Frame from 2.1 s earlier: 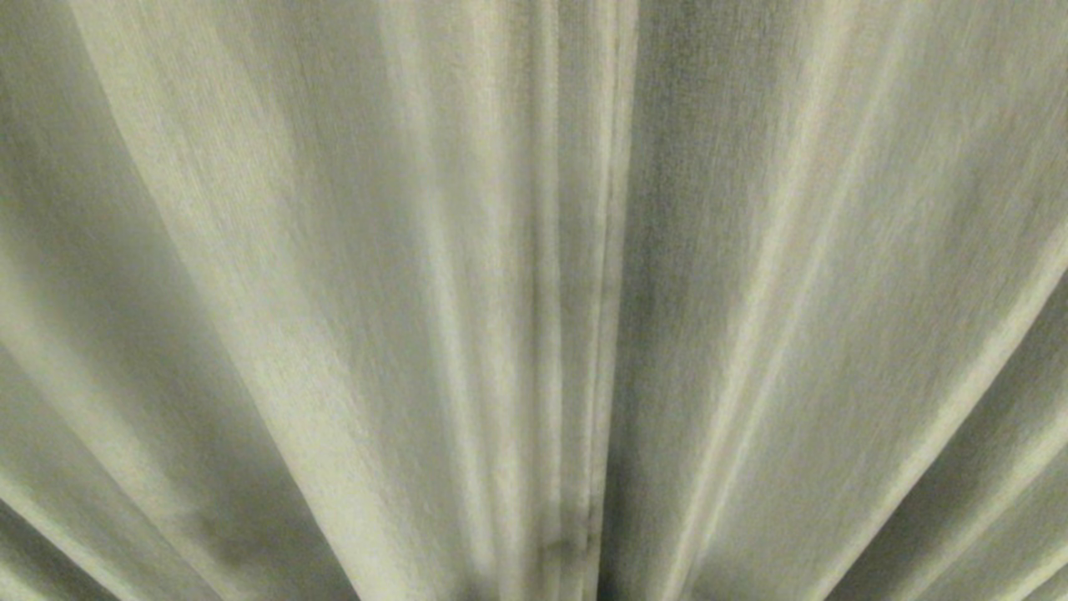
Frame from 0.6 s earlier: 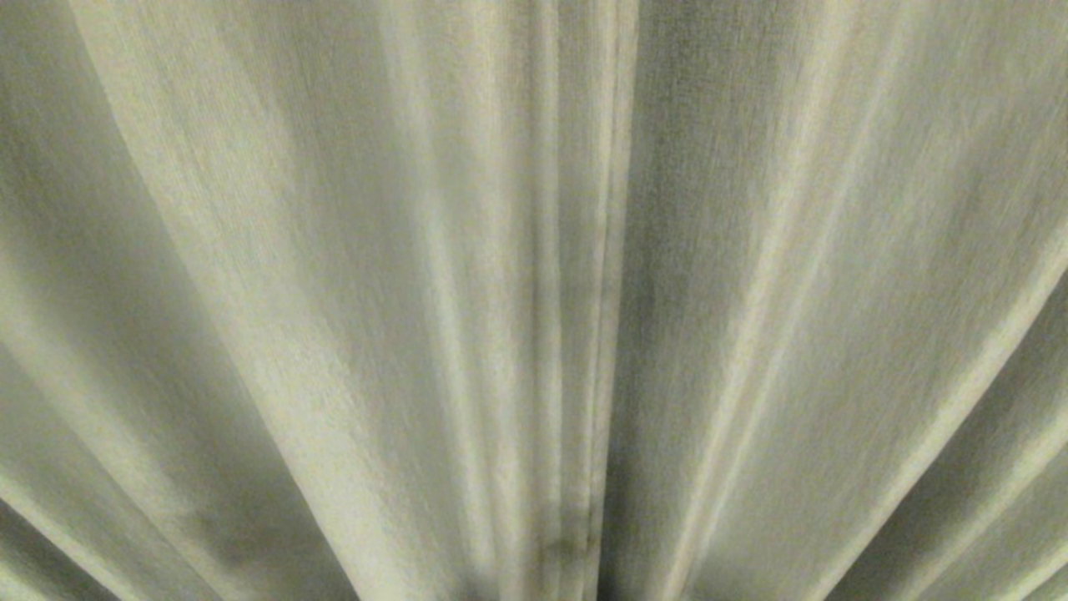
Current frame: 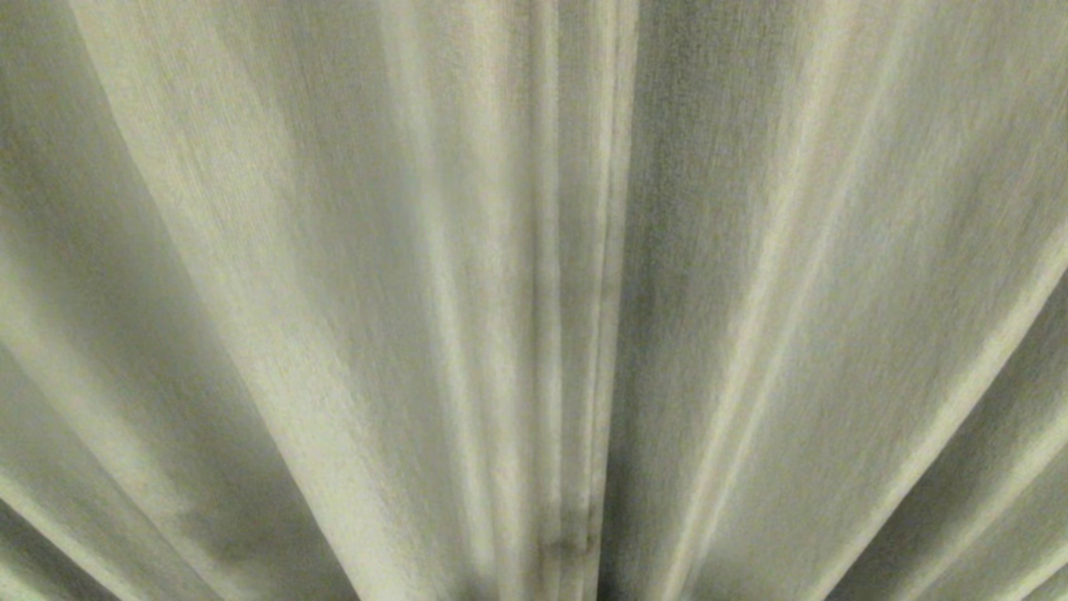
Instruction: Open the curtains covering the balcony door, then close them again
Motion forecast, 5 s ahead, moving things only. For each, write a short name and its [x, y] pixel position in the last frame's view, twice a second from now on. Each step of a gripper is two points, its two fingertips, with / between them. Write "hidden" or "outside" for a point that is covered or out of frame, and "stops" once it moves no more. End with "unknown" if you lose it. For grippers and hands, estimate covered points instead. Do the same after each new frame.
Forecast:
robot gripper: outside outside outside outside outside outside outside [18, 85]/[32, 103] [33, 98]/[45, 114] [33, 103]/[42, 117] [2, 90]/[8, 103]

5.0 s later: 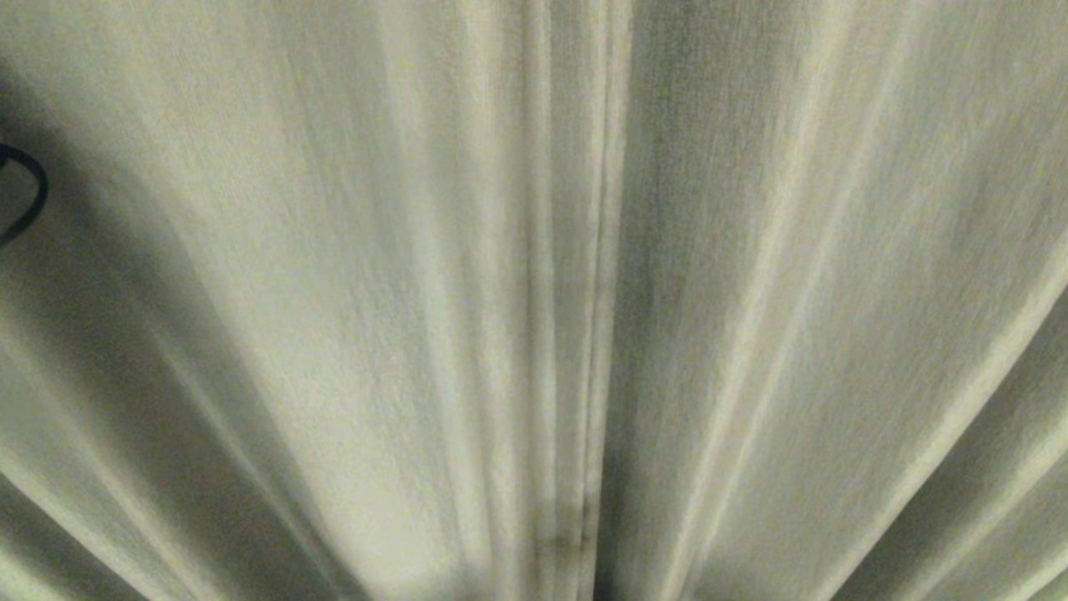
heavy brown curtain: [299, 300] [291, 300] [280, 300] [246, 303] [204, 310] [169, 325] [155, 336] [140, 359] [118, 400] [96, 440] [79, 480]
heavy brown curtain: [834, 304] [825, 304] [814, 304] [789, 300] [782, 298] [804, 303] [857, 315] [904, 338] [934, 371] [964, 405] [976, 447]

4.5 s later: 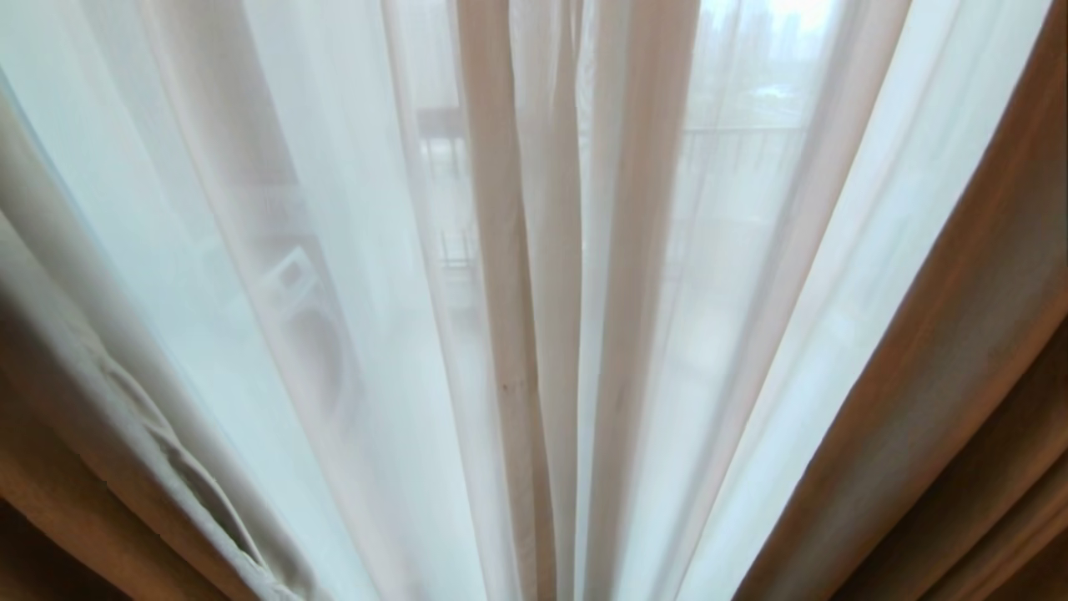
heavy brown curtain: [97, 437] [80, 477] [63, 517] [46, 555] [34, 564] [22, 574] hidden [23, 579] [19, 582] [16, 585] [24, 577]
heavy brown curtain: [963, 402] [975, 444] [987, 487] [999, 527] [1010, 543] [1022, 559] [1028, 565] [1031, 569] [1036, 574] stops
robot gripper: outside outside outside outside outside [120, 369]/[130, 382] [92, 507]/[102, 524] outside outside outside outside

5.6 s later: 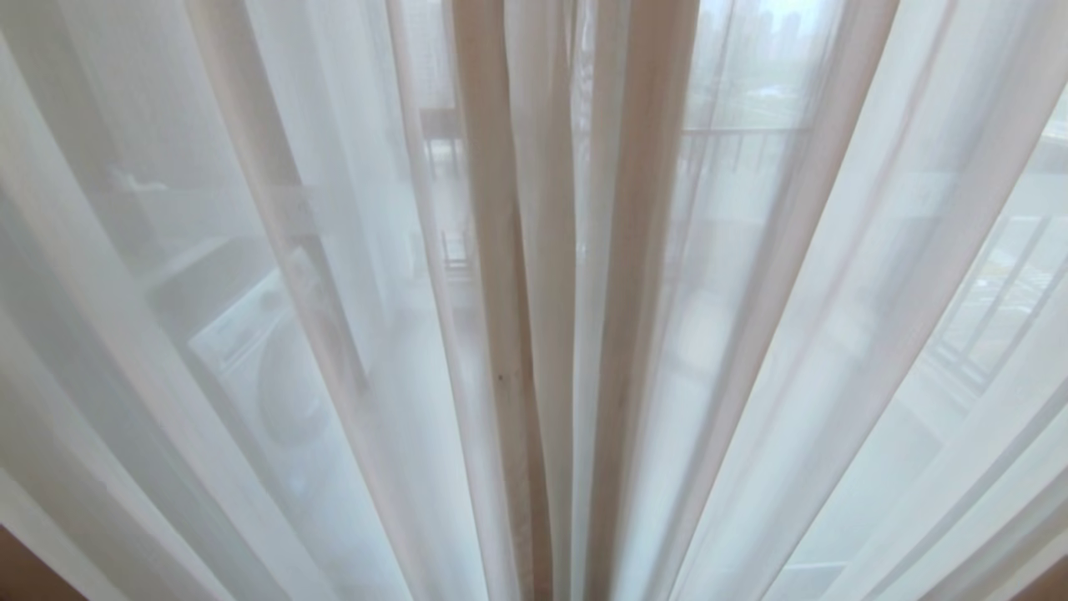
robot gripper: outside outside outside outside outside [97, 72]/[92, 110] [211, 36]/[218, 55] [325, 0]/[344, 0] outside outside outside

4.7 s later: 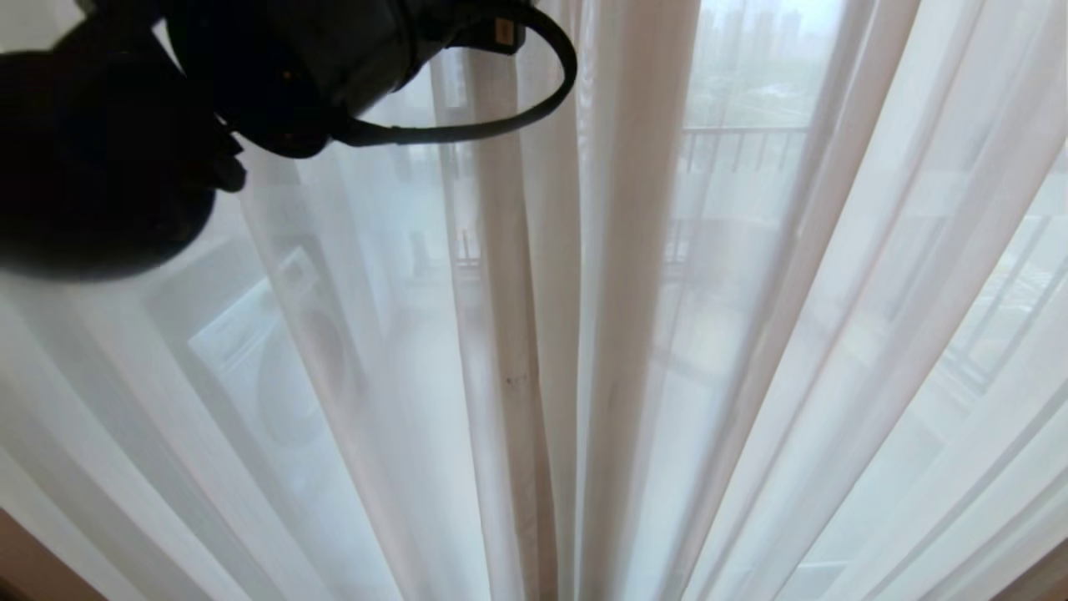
sheer white curtain: [290, 300] [286, 300] [266, 306] [222, 318] [177, 330] [153, 335] [150, 335] [163, 333] [168, 334] [173, 338] [160, 342]
sheer white curtain: [814, 300] [811, 300] [803, 300] [808, 300] [812, 300] [814, 300] [814, 300] [811, 300] [809, 302] [852, 310] [898, 329]

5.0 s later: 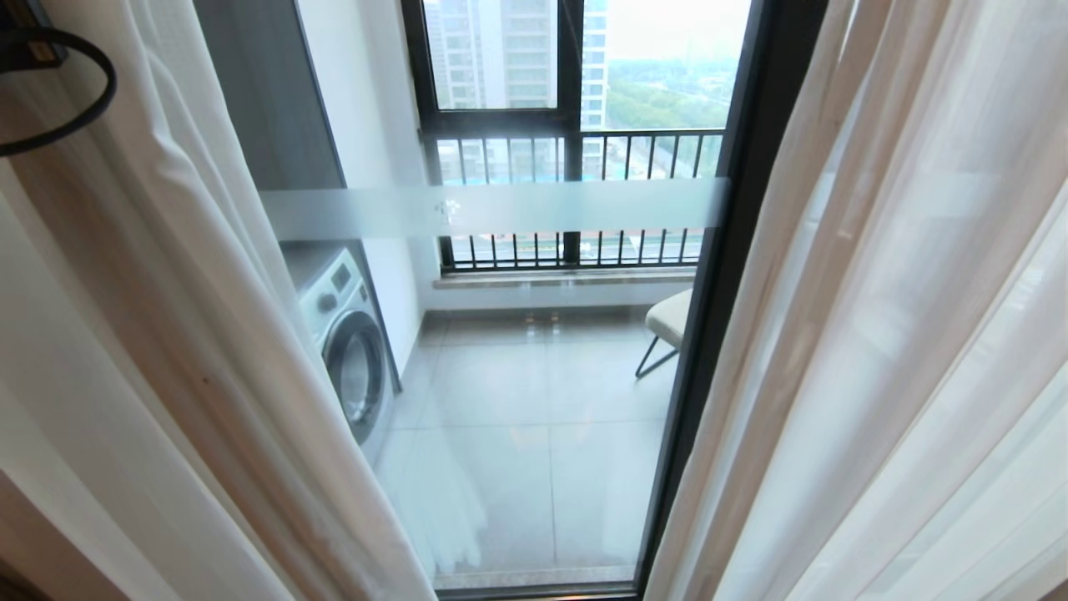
heavy brown curtain: [43, 563] [35, 568] [31, 570] [37, 566] [42, 563] [37, 568] [24, 578] [21, 581] [17, 584] [32, 564] [36, 561]
sheer white curtain: [160, 342] [135, 348] [119, 355] [119, 364] [112, 375] [104, 386] [100, 404] [88, 454] [75, 504] [67, 515] [84, 460]
sheer white curtain: [898, 329] [939, 366] [973, 415] [988, 460] [990, 471] [991, 480] stops

